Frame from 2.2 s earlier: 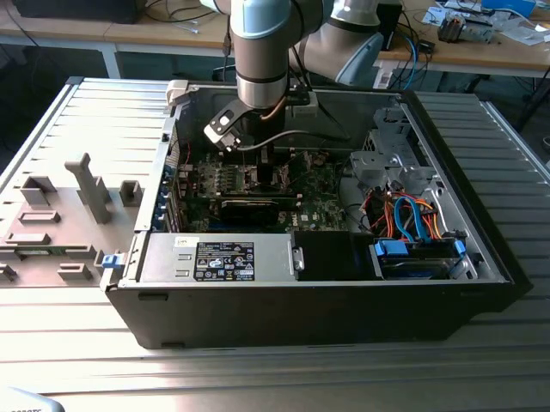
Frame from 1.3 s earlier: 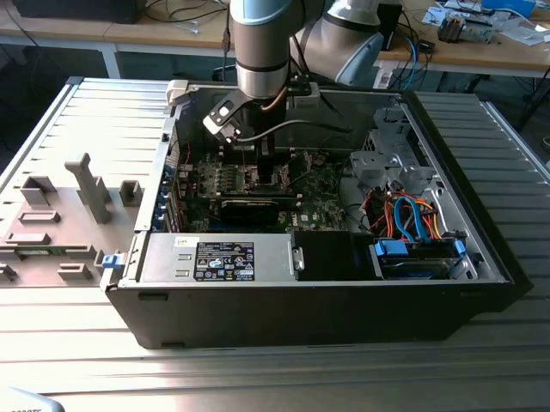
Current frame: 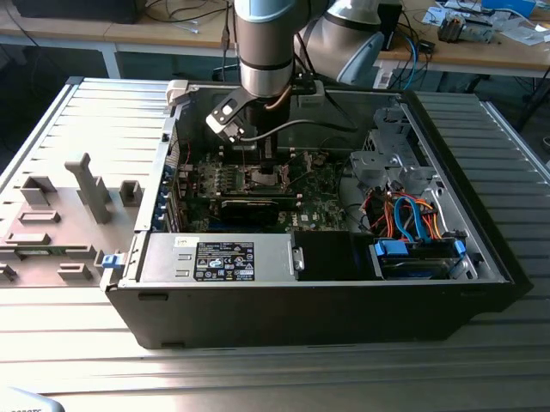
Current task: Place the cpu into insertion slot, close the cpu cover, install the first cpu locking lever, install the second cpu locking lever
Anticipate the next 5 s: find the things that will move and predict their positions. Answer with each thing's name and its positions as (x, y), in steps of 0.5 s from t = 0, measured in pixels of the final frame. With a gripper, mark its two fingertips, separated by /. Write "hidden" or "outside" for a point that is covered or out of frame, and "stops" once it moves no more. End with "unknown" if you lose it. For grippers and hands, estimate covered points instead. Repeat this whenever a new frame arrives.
gripper: (268, 174)/(268, 170) (269, 168)/(269, 167) (269, 161)/(269, 161) (270, 158)/(270, 158) (270, 155)/(270, 155) (270, 151)/(270, 151) (271, 146)/(271, 145) (271, 145)/(271, 145) (271, 145)/(271, 145) (274, 146)/(274, 146) (281, 149)/(281, 148)

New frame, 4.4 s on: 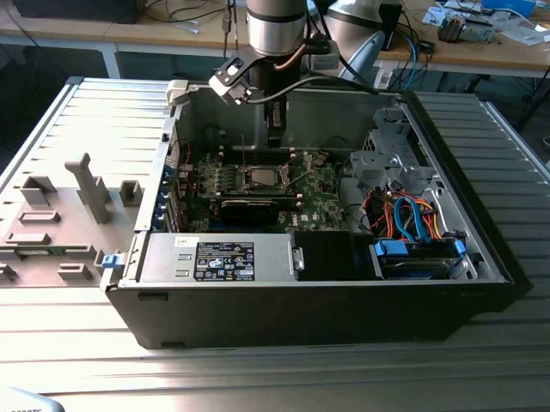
metal CPU socket cover: (297, 169) (297, 169) (297, 169) (297, 169) (297, 169) (297, 169) (297, 169) (297, 169) (293, 168) (289, 167) (285, 167)
gripper: (272, 146)/(272, 146) (280, 148)/(280, 148) (286, 149)/(286, 149) (292, 150)/(292, 150) (298, 151)/(298, 151) (313, 157)/(313, 157) (319, 158)/(318, 157) (319, 160)/(319, 160) (310, 160)/(310, 160) (299, 160)/(299, 159) (295, 160)/(295, 159)

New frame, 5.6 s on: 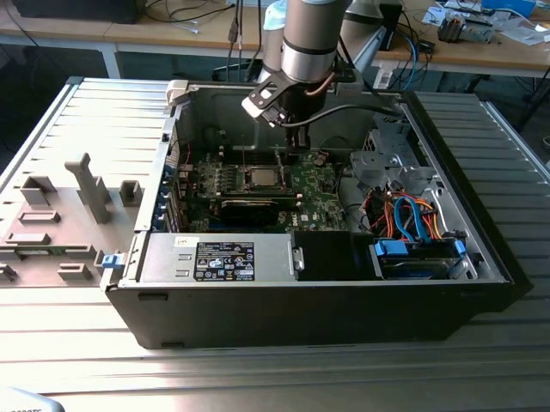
metal CPU socket cover: (280, 167) (271, 170) (265, 173) stops
gripper: (292, 161)/(292, 161) (284, 161)/(284, 161) (274, 162)/(274, 162) (267, 165)/(267, 165) (260, 168)/(260, 168) (258, 172)/(258, 171) (257, 175)/(257, 174) (261, 174)/(261, 174) (263, 171)/(263, 171) stops

